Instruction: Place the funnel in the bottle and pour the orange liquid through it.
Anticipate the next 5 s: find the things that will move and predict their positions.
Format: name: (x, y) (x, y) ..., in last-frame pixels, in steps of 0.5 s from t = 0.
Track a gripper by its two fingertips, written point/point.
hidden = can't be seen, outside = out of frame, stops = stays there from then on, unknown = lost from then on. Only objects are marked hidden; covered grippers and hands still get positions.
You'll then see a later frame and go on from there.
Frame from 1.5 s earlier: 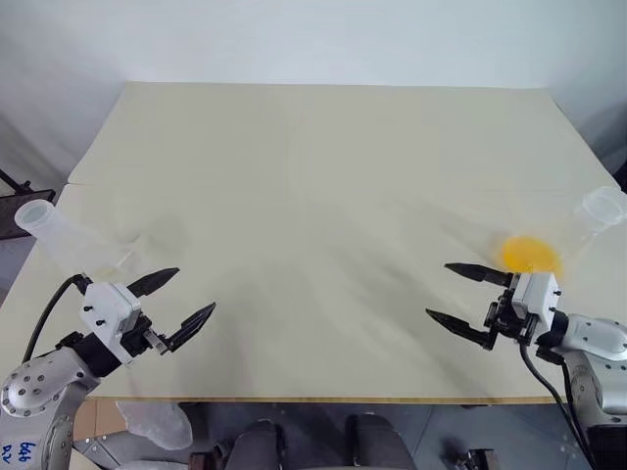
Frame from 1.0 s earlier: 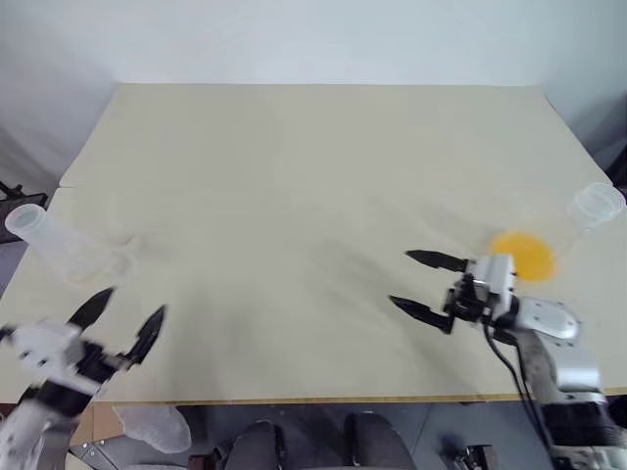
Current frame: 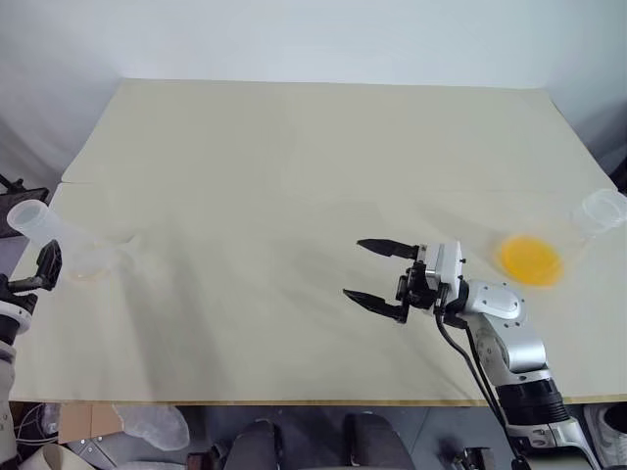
frosted plastic conical bottle: (65, 244) (67, 212) (69, 180) (142, 151) (247, 192) (352, 233) (371, 242) (363, 240) (373, 242) stops
clear funnel: (119, 253) (130, 250) (141, 247) (156, 239) (144, 225) (133, 211) (162, 191) (187, 217) (129, 236) (120, 220) (127, 230)
clear juice carafe: (563, 238) (568, 240) (572, 243) (588, 251) (587, 250) (586, 249) (584, 248) (572, 242) (584, 248) stops
left gripper: (0, 254)/(55, 240) (0, 210)/(65, 197) (0, 167)/(76, 155) (75, 127)/(161, 126) (218, 163)/(269, 183) (360, 199)/(377, 239) (333, 204)/(346, 242) (153, 233)/(191, 261) (89, 296)/(140, 304) (85, 238)/(135, 241) (99, 225)/(143, 225)
right gripper: (356, 242)/(343, 290) (359, 238)/(343, 285) (362, 234)/(344, 281) (385, 230)/(362, 275) (436, 249)/(404, 289) (487, 268)/(446, 303) (476, 260)/(435, 298) (404, 254)/(383, 301) (373, 251)/(361, 302) (376, 251)/(362, 300) (379, 253)/(362, 300)

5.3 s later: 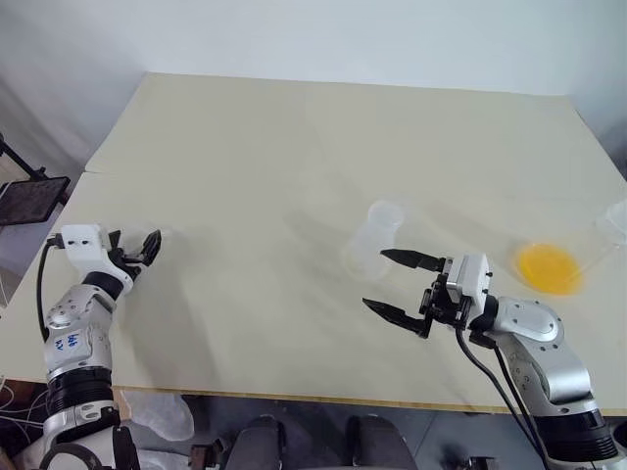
clear funnel: (138, 240) (140, 237) (129, 248) (110, 268) (92, 288) (89, 288) (88, 283) (85, 288) (80, 298) (112, 267) (232, 201)
clear juice carafe: (583, 248) (584, 248) (584, 248) (581, 246) (579, 245) (582, 247) (585, 249) (585, 249) (584, 248) (587, 250) (595, 253)
left gripper: (121, 230)/(159, 230) (129, 220)/(143, 220) (132, 227)/(146, 230) (133, 247)/(161, 255) (133, 267)/(175, 279) (92, 297)/(146, 296) (48, 305)/(108, 289) (34, 293)/(86, 276) (39, 304)/(66, 296) (92, 264)/(98, 262) (230, 187)/(234, 192)
right gripper: (379, 252)/(362, 299) (381, 253)/(362, 301) (382, 254)/(364, 302) (384, 255)/(365, 303) (386, 255)/(367, 303) (370, 256)/(358, 305) (359, 258)/(352, 308) (359, 260)/(353, 309) (361, 259)/(353, 308) (387, 259)/(372, 305) (456, 254)/(422, 291)

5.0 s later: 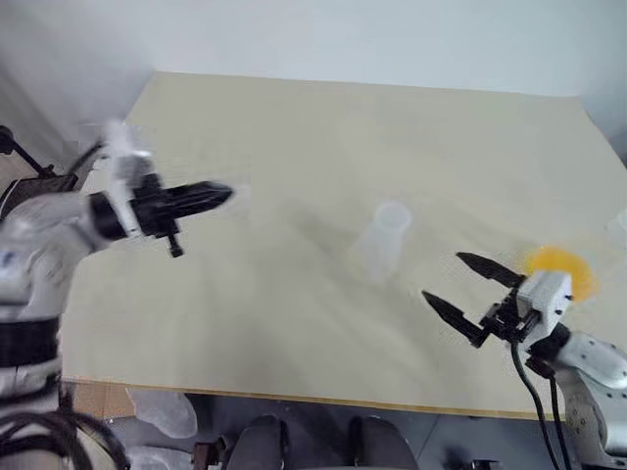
clear funnel: (232, 201) (349, 180) (364, 196) (378, 195) (390, 204) stops
clear juice carafe: (595, 253) (593, 250) (592, 249) (594, 250) (595, 250) (589, 246) (582, 243) (583, 244) stops
left gripper: (230, 187)/(234, 192) (347, 169)/(350, 176) (364, 189)/(366, 194) (380, 190)/(382, 195) (402, 164)/(410, 201) (353, 186)/(364, 226) (305, 207)/(318, 251) (289, 216)/(304, 260) (296, 217)/(310, 260) (300, 217)/(314, 259) (301, 214)/(316, 256)
right gripper: (456, 254)/(422, 291) (513, 268)/(465, 296) (515, 272)/(461, 296) (509, 271)/(456, 293) (511, 276)/(456, 296) (560, 302)/(520, 312) (608, 328)/(585, 328) (625, 294)/(606, 293) (625, 242)/(600, 243) (625, 220)/(598, 222) (625, 204)/(587, 209)

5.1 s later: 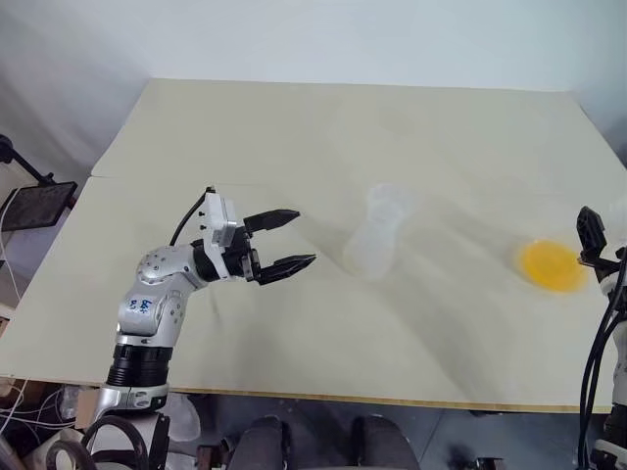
clear juice carafe: (587, 246) (584, 243) (542, 213) (483, 181) (484, 156) (485, 145) (483, 137) (483, 131) (482, 130) (484, 127) (487, 122)
left gripper: (301, 213)/(316, 256) (302, 211)/(318, 255) (303, 203)/(319, 248) (310, 197)/(329, 238) (315, 197)/(336, 238) (318, 199)/(339, 240) (320, 200)/(341, 241) stops
right gripper: (625, 201)/(585, 207) (625, 199)/(593, 202) (584, 169)/(538, 172) (496, 133)/(451, 161) (459, 129)/(423, 171) (446, 133)/(417, 178) (435, 137)/(413, 184) (427, 141)/(410, 189) stops

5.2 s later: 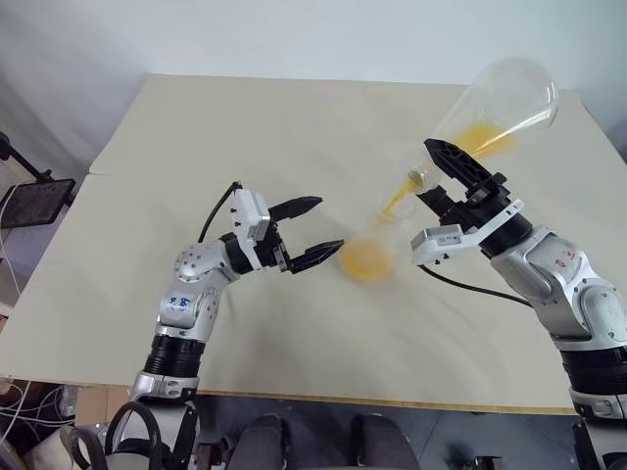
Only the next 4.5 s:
clear juice carafe: (488, 119) (490, 117) (492, 113) (493, 109) (494, 114) (506, 151) (552, 208) (555, 214) (557, 220) (557, 222)
right gripper: (424, 141)/(412, 189) (424, 140)/(413, 188) (425, 139)/(414, 187) (423, 139)/(415, 187) (431, 135)/(417, 183) (490, 129)/(449, 169) (597, 158)/(550, 162) (610, 159)/(571, 162) (622, 159)/(591, 162) (625, 149)/(608, 148)

